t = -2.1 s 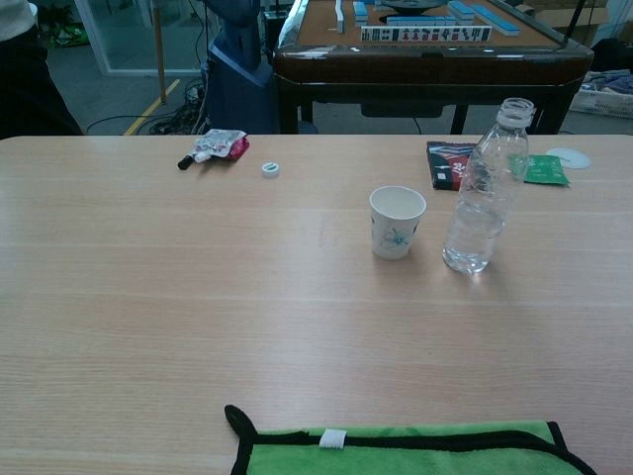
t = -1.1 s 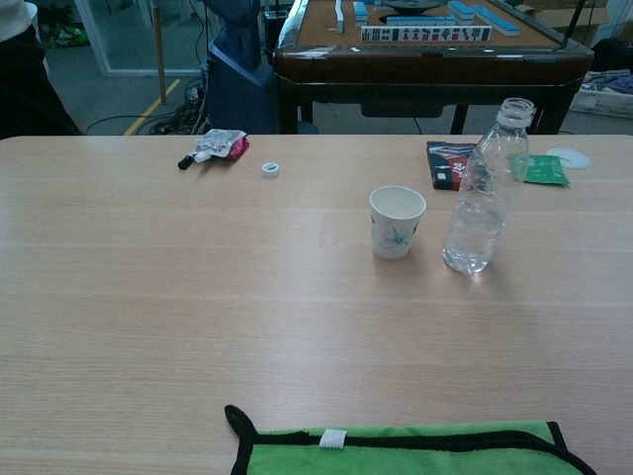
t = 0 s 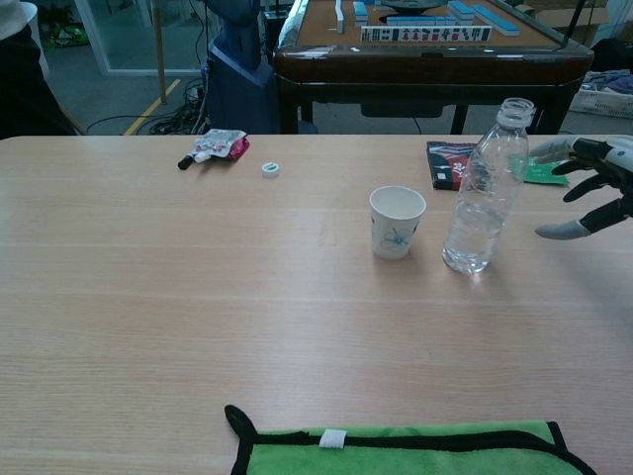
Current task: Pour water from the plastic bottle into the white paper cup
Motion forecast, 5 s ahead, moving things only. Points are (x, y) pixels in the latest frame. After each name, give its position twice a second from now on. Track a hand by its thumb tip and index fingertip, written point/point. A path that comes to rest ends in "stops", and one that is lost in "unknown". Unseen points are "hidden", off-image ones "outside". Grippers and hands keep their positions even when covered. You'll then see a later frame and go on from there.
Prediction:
clear plastic water bottle: (488, 190) (488, 190) (487, 190) (475, 191) (471, 192) (476, 183) (489, 169) (500, 166) (499, 172) stops
five-fingered robot hand: (536, 231)/(526, 155) (498, 238)/(490, 169) (475, 242)/(472, 176) (460, 249)/(456, 187) (455, 249)/(450, 197) (461, 240)/(455, 191) (483, 227)/(472, 175) (508, 219)/(487, 168) (516, 218)/(489, 169) (523, 219)/(491, 172) (529, 214)/(494, 169)

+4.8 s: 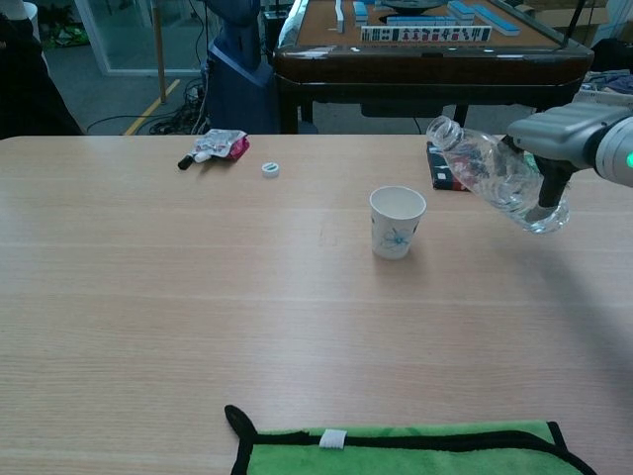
clear plastic water bottle: (500, 177) (504, 173) (512, 169) (519, 167) (525, 165) (526, 163) (524, 161) (525, 159) (524, 158) (523, 157) (519, 169)
five-fingered robot hand: (526, 218)/(493, 171) (534, 209)/(496, 165) (545, 201)/(504, 159) (555, 195)/(510, 156) (563, 191)/(515, 153) (567, 187)/(516, 151) (568, 183)/(513, 149) (573, 180)/(514, 146) (578, 176)/(515, 145) (579, 175)/(515, 144) (567, 192)/(510, 157)

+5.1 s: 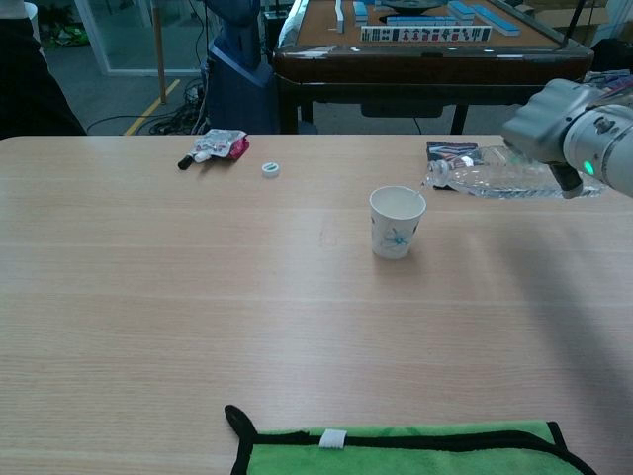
clear plastic water bottle: (518, 172) (505, 190) (496, 180) (497, 179) (494, 188) (496, 192) stops
five-fingered robot hand: (564, 196)/(508, 160) (537, 223)/(497, 179) (512, 226)/(486, 177) (499, 234)/(483, 181) (487, 244)/(478, 193) (482, 249)/(478, 197) (494, 251)/(488, 189) (534, 248)/(511, 178) (577, 247)/(531, 175) outside outside

